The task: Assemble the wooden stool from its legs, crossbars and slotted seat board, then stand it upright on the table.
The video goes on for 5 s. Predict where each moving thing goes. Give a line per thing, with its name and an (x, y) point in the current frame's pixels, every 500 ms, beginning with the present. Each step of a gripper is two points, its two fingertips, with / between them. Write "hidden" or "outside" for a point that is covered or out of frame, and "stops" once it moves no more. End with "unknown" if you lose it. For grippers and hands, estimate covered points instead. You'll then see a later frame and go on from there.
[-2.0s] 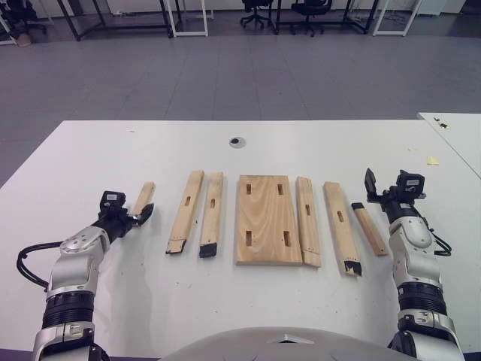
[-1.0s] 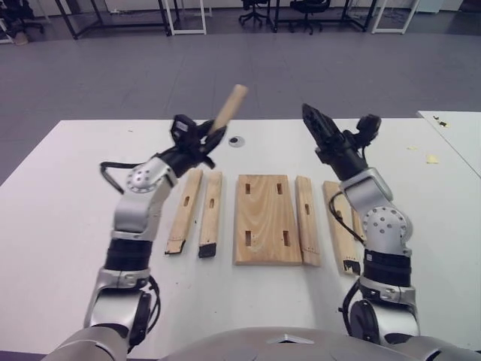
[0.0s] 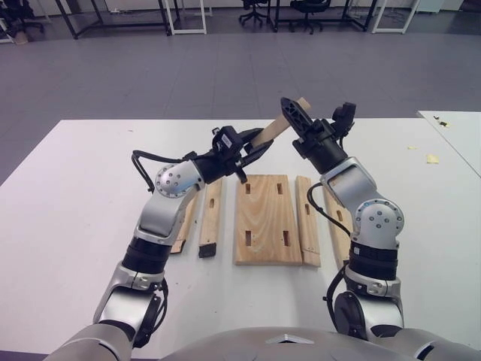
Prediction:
short wooden crossbar: (277, 126) (293, 147) (331, 196) (330, 193) (328, 195) (332, 196) (335, 197) (338, 198) (329, 188) (308, 148) (290, 152)
slotted wooden leg: (308, 221) (308, 221) (308, 221) (318, 220) (324, 221) (328, 222) (331, 223) (330, 224) (324, 213) (299, 166) (271, 159)
wooden leg with black tip: (342, 228) (342, 228) (342, 228) (342, 228) (345, 229) (347, 229) (349, 230) (353, 230) (362, 227) stops
left gripper: (264, 129)/(274, 139) (246, 128)/(258, 139) (198, 122)/(219, 132) (201, 120)/(222, 132) (209, 132)/(228, 144) (208, 130)/(228, 142) (207, 130)/(227, 142) (208, 133)/(228, 146) (215, 134)/(231, 146) (236, 129)/(238, 139) (246, 128)/(242, 136)
right gripper: (281, 98)/(286, 110) (297, 125)/(302, 132) (337, 178)/(343, 183) (328, 174)/(341, 180) (323, 177)/(337, 183) (319, 194)/(338, 194) (315, 211)/(339, 207) (315, 224)/(344, 219) (315, 218)/(340, 212) (296, 177)/(315, 166) (273, 177)/(292, 164)

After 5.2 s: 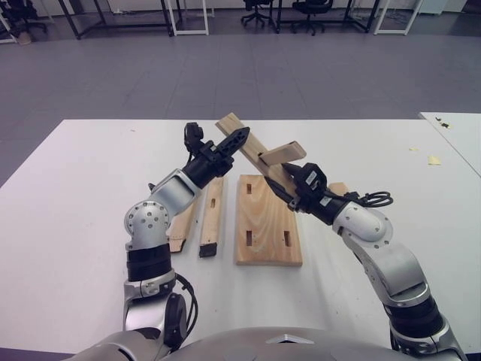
short wooden crossbar: (283, 153) (258, 147) (236, 190) (240, 196) (247, 202) (258, 208) (265, 212) (269, 213) stops
slotted wooden leg: (259, 156) (233, 156) (207, 203) (203, 201) (206, 200) (214, 200) (220, 201) (224, 202) stops
wooden leg with black tip: (212, 214) (212, 214) (212, 214) (212, 214) (212, 214) (213, 214) (213, 214) (212, 214) (211, 214) (210, 214) (206, 157)
left gripper: (250, 128)/(243, 135) (216, 126)/(209, 132) (190, 174)/(180, 180) (192, 175)/(176, 180) (201, 177)/(183, 181) (215, 179)/(197, 183) (220, 181)/(200, 183) (211, 181)/(185, 182) (210, 198)/(178, 197) (218, 232)/(190, 231) (204, 179)/(181, 177)
right gripper: (264, 177)/(283, 163) (270, 199)/(291, 178) (313, 240)/(330, 219) (299, 238)/(314, 216) (294, 233)/(308, 210) (295, 225)/(309, 202) (299, 216)/(314, 196) (307, 206)/(325, 192) (313, 199)/(335, 189) (314, 200)/(334, 191) (323, 141)/(342, 139)

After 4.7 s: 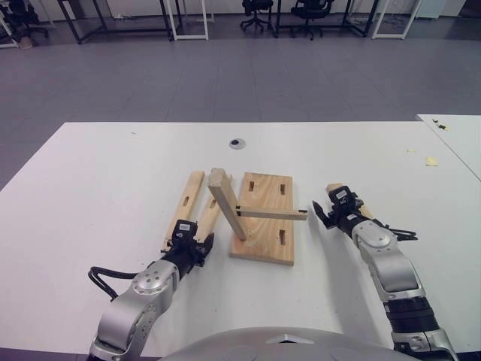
short wooden crossbar: (272, 214) (272, 214) (272, 214) (272, 214) (272, 214) (272, 214) (274, 207) (288, 201) (287, 199) stops
slotted wooden leg: (227, 203) (227, 203) (227, 203) (227, 203) (227, 203) (227, 203) (232, 207) (250, 208) (249, 207) stops
wooden leg with black tip: (210, 214) (203, 120) (236, 81) (258, 90) (274, 94) (334, 157) (328, 160) (345, 163) (335, 170) (326, 178) (319, 183)
left gripper: (213, 232)/(192, 232) (198, 144)/(174, 140) (223, 114)/(199, 102) (238, 125)/(213, 108) (235, 141)/(211, 120) (213, 210)/(193, 185) (229, 227)/(213, 201) (223, 184)/(196, 162) (236, 166)/(205, 142) (249, 148)/(214, 122) (261, 132)/(222, 104)
right gripper: (313, 201)/(333, 192) (329, 101)/(349, 105) (277, 47)/(278, 74) (286, 35)/(294, 59) (301, 50)/(307, 69) (353, 130)/(360, 138) (344, 138)/(351, 143) (362, 138)/(371, 144) (347, 145)/(359, 150) (332, 152)/(347, 156) (319, 158)/(337, 160)

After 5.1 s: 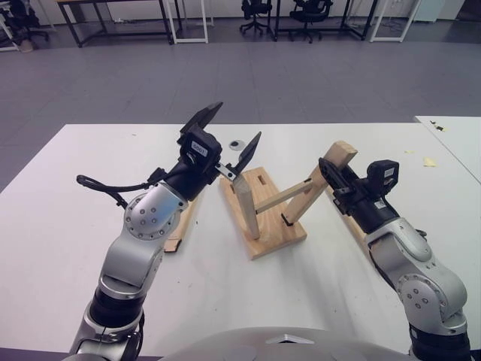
short wooden crossbar: (284, 196) (286, 197) (286, 198) (287, 198) (287, 197) (287, 195) (286, 193) (283, 193) (276, 193) (269, 190) (268, 188)
slotted wooden leg: (247, 205) (248, 205) (250, 206) (250, 204) (250, 203) (249, 202) (248, 201) (249, 203) (243, 206) (237, 204) (235, 201)
wooden leg with black tip: (319, 183) (322, 183) (320, 183) (323, 182) (323, 180) (323, 179) (320, 177) (315, 176) (307, 174) (298, 170) (297, 169)
slotted wooden seat board: (262, 213) (263, 213) (263, 213) (265, 211) (265, 211) (265, 209) (263, 207) (259, 209) (252, 211) (246, 207) (243, 203)
left gripper: (262, 132)/(222, 102) (263, 132)/(225, 99) (267, 133)/(229, 100) (265, 130)/(227, 97) (265, 128)/(226, 95) (279, 142)/(251, 104) (299, 171)/(288, 129) (299, 189)/(291, 156) (294, 200)/(287, 172) (282, 183)/(272, 153) (242, 139)/(226, 101)
right gripper: (319, 158)/(337, 160) (312, 174)/(334, 172) (304, 165)/(329, 167) (307, 174)/(329, 174) (316, 181)/(333, 181) (323, 174)/(340, 172) (320, 150)/(341, 149) (316, 149)/(336, 151) (302, 162)/(321, 161) (292, 183)/(311, 176) (306, 200)/(322, 188)

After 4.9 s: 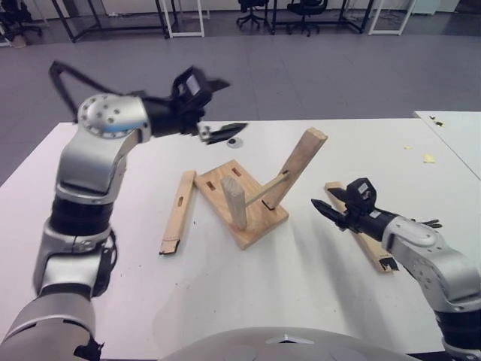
short wooden crossbar: (268, 188) (270, 187) (265, 190) (264, 191) (266, 189) (271, 183) (268, 186) (269, 184) (268, 187) (264, 191) (245, 199)
slotted wooden leg: (235, 203) (234, 195) (226, 192) (223, 191) (228, 190) (233, 186) (231, 189) (230, 185) (229, 186) (224, 187) (202, 189)
wooden leg with black tip: (295, 168) (304, 170) (304, 177) (304, 180) (304, 177) (306, 169) (304, 173) (304, 172) (306, 176) (304, 181) (287, 196)
slotted wooden seat board: (241, 204) (250, 198) (252, 198) (253, 198) (254, 197) (256, 193) (254, 196) (257, 195) (257, 195) (256, 196) (247, 203)
left gripper: (247, 125)/(230, 83) (221, 198)/(210, 173) (194, 134)/(165, 124) (208, 120)/(172, 114) (233, 125)/(196, 118) (235, 117)/(198, 113) (238, 106)/(201, 105) (232, 101)/(194, 102) (219, 144)/(190, 136) (211, 184)/(191, 166) (219, 205)/(208, 180)
right gripper: (311, 199)/(328, 189) (285, 202)/(298, 186) (342, 124)/(368, 118) (332, 117)/(365, 115) (295, 157)/(328, 152) (289, 155)/(323, 149) (288, 158)/(323, 150) (285, 159)/(321, 151) (303, 168)/(332, 157) (309, 185)/(331, 171) (275, 222)/(286, 200)

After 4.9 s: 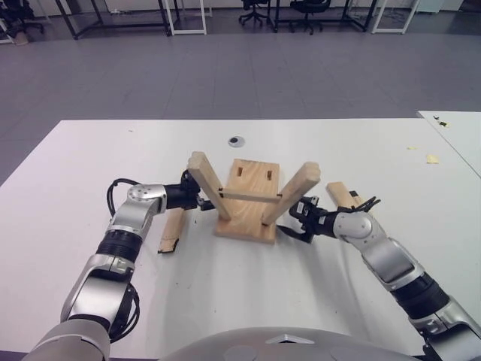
short wooden crossbar: (250, 196) (224, 215) (202, 231) (201, 231) (203, 232) (224, 234) (257, 236) (258, 238) (252, 239) (246, 241) (219, 220)
slotted wooden leg: (208, 185) (179, 203) (154, 218) (153, 218) (155, 220) (176, 227) (209, 237) (210, 237) (204, 235) (197, 233) (191, 197)
wooden leg with black tip: (292, 192) (267, 213) (246, 230) (245, 230) (249, 230) (271, 227) (305, 223) (308, 226) (302, 231) (297, 237) (247, 239)
slotted wooden seat board: (250, 200) (233, 216) (219, 228) (217, 228) (219, 228) (230, 230) (248, 232) (250, 233) (248, 234) (246, 235) (249, 230)
left gripper: (222, 204)/(211, 178) (207, 209)/(195, 185) (196, 211)/(183, 188) (178, 222)/(171, 190) (168, 253)/(162, 218) (181, 253)/(175, 220) (198, 230)/(196, 198) (207, 219)/(204, 189) (215, 212)/(209, 185) (222, 205)/(214, 180) (242, 191)/(234, 165)
right gripper: (277, 226)/(288, 204) (267, 207)/(279, 184) (260, 192)/(271, 168) (268, 183)/(282, 163) (263, 175)/(279, 157) (264, 188)/(277, 166) (278, 210)/(286, 184) (283, 232)/(290, 204) (286, 255)/(293, 225) (289, 277)/(296, 246) (315, 228)/(323, 197)

